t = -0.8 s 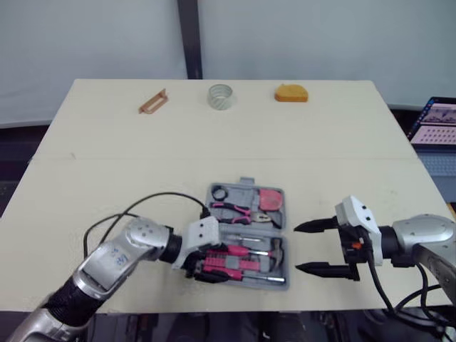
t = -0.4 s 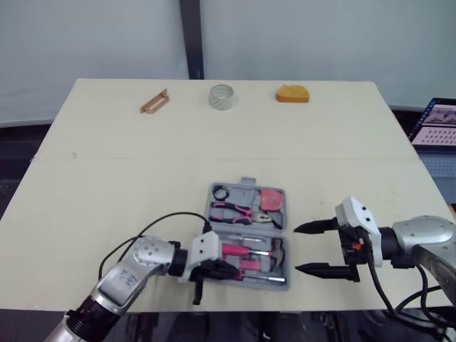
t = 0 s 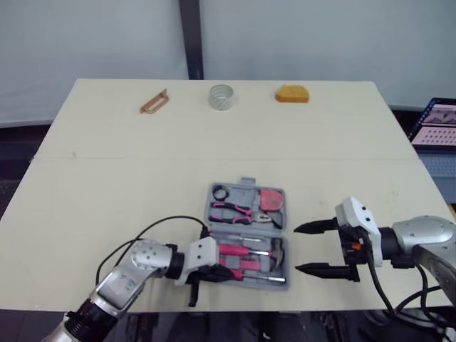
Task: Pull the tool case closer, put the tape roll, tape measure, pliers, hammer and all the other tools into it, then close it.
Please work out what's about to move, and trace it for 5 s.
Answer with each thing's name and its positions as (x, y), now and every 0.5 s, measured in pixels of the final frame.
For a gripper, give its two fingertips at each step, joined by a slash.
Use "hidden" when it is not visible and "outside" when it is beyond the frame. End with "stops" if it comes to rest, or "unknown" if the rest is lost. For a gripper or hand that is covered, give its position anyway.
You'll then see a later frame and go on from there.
grey tool case: (246, 236) (246, 236) (246, 237) (244, 237) (242, 237) (242, 237) (243, 242) (242, 248) (239, 255) stops
left gripper: (235, 275)/(234, 277) (235, 272)/(234, 275) (237, 274)/(235, 276) (219, 254)/(217, 257) (201, 236)/(199, 239) (197, 229)/(195, 231) (209, 234)/(207, 236) (207, 241)/(205, 243) (204, 248)/(202, 250) (200, 249)/(198, 251) (196, 250)/(194, 252)
right gripper: (294, 231)/(295, 267) (294, 231)/(295, 267) (294, 231)/(295, 267) (301, 222)/(298, 253) (300, 221)/(296, 239) (288, 230)/(288, 232) (280, 235)/(280, 238) (276, 240)/(277, 243) (274, 247)/(275, 249) (278, 246)/(279, 248) (281, 246)/(282, 248)

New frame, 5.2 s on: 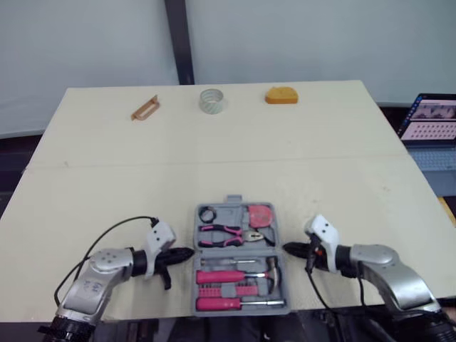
grey tool case: (239, 258) (237, 258) (236, 259) (235, 257) (234, 255) (233, 254) (232, 253) (232, 255) (230, 260) (231, 268) (235, 276)
left gripper: (195, 250)/(193, 253) (202, 269)/(201, 272) (210, 288)/(209, 291) (212, 291)/(210, 294) (212, 290)/(211, 293) (213, 287)/(211, 290) (214, 282)/(212, 284) (213, 280)/(211, 283) (209, 280)/(208, 283) (191, 272)/(190, 275) (165, 247)/(163, 250)
right gripper: (283, 246)/(284, 248) (273, 232)/(272, 233) (264, 217)/(261, 219) (262, 213)/(256, 215) (261, 211)/(254, 214) (261, 208)/(253, 214) (262, 204)/(256, 215) (263, 201)/(257, 214) (262, 206)/(261, 223) (260, 220)/(266, 240) (265, 227)/(271, 249)

